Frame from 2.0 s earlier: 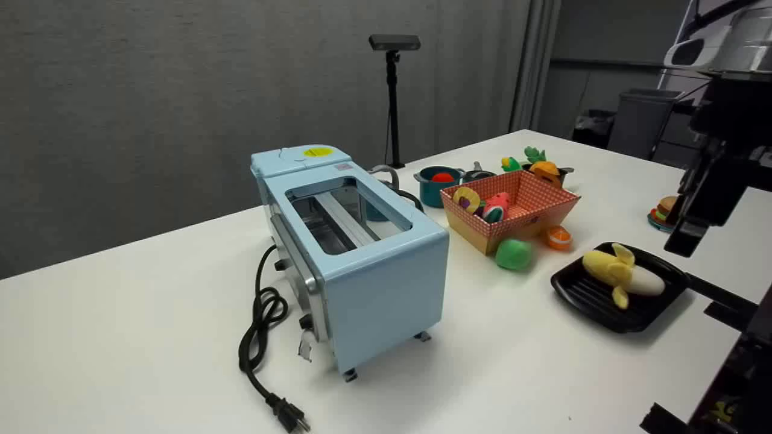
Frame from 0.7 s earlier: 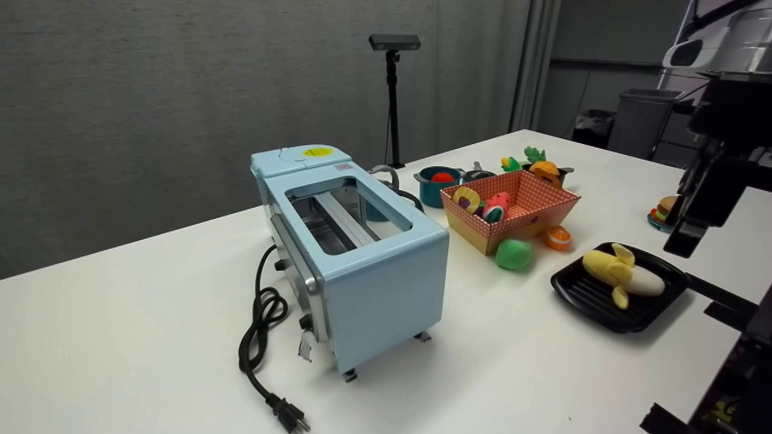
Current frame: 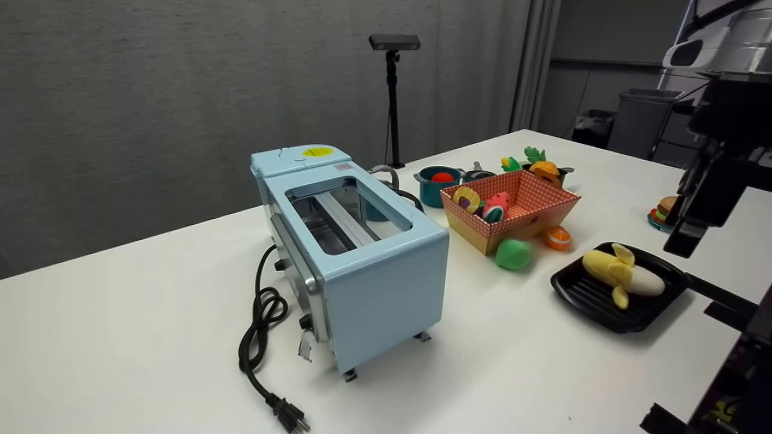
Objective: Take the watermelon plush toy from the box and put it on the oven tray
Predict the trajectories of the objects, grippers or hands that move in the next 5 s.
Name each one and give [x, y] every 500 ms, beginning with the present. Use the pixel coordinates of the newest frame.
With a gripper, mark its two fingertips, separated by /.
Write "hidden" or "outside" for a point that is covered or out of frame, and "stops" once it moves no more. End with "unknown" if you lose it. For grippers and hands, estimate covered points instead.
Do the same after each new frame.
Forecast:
gripper: [675, 225]/[676, 252] [665, 220]/[667, 250] [657, 207]/[652, 230] [665, 194]/[648, 211] [685, 179]/[659, 200] [681, 175]/[655, 196] [674, 171]/[648, 191] [651, 168]/[624, 187] [628, 167]/[599, 183] [602, 157]/[571, 170] [574, 153]/[543, 164]

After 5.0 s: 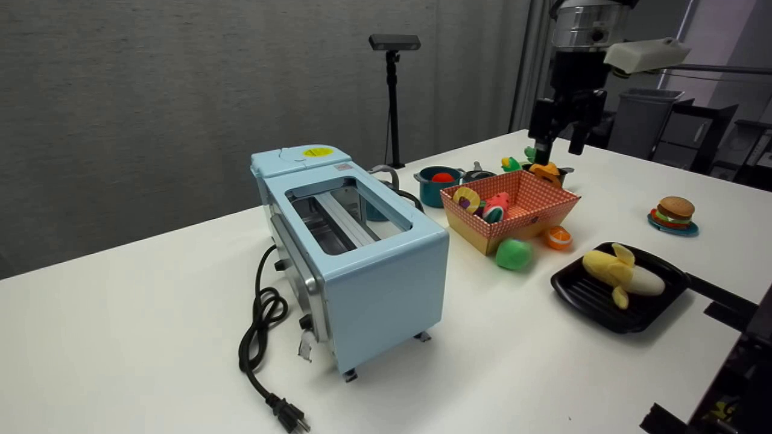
gripper: [574, 153]/[543, 164] [555, 151]/[524, 162] [539, 155]/[508, 165] [525, 161]/[495, 170] [529, 162]/[501, 171] [541, 174]/[513, 185] [540, 175]/[513, 186] [533, 178]/[506, 190] [524, 182]/[497, 193] [516, 185]/[490, 196] [515, 186]/[489, 197]

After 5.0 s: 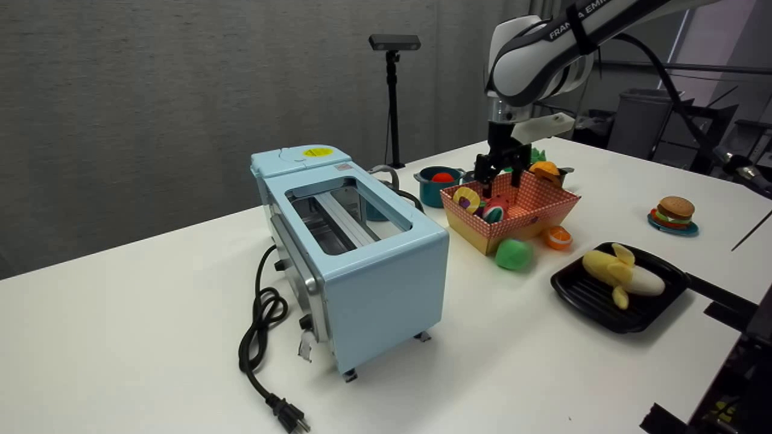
watermelon slice plush toy: [497, 209] [498, 209] [498, 210] [500, 209] [500, 211] [499, 212] [499, 211] [499, 209] [499, 206] [504, 204] [526, 211]
gripper: [515, 186]/[489, 197] [512, 191]/[486, 201] [515, 199]/[488, 210] [518, 204]/[489, 214] [517, 208]/[488, 219] [514, 209]/[485, 219] [515, 207]/[485, 216] [509, 214]/[491, 219] [502, 216]/[498, 217] [491, 206]/[488, 207] [496, 197]/[493, 198]

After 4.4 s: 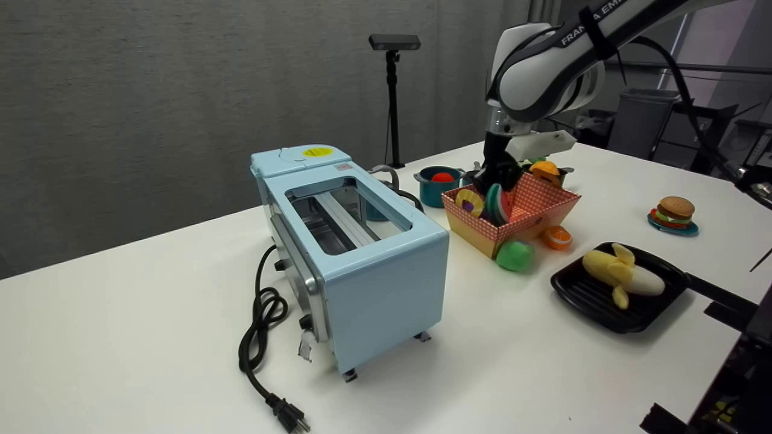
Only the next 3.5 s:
watermelon slice plush toy: [499, 203] [522, 210] [544, 217] [567, 226] [589, 241] [595, 263] [590, 281] [592, 281]
gripper: [493, 209]/[490, 210] [493, 197]/[490, 198] [521, 206]/[518, 207] [555, 226]/[552, 228] [578, 235]/[575, 236] [590, 236]/[578, 241] stops

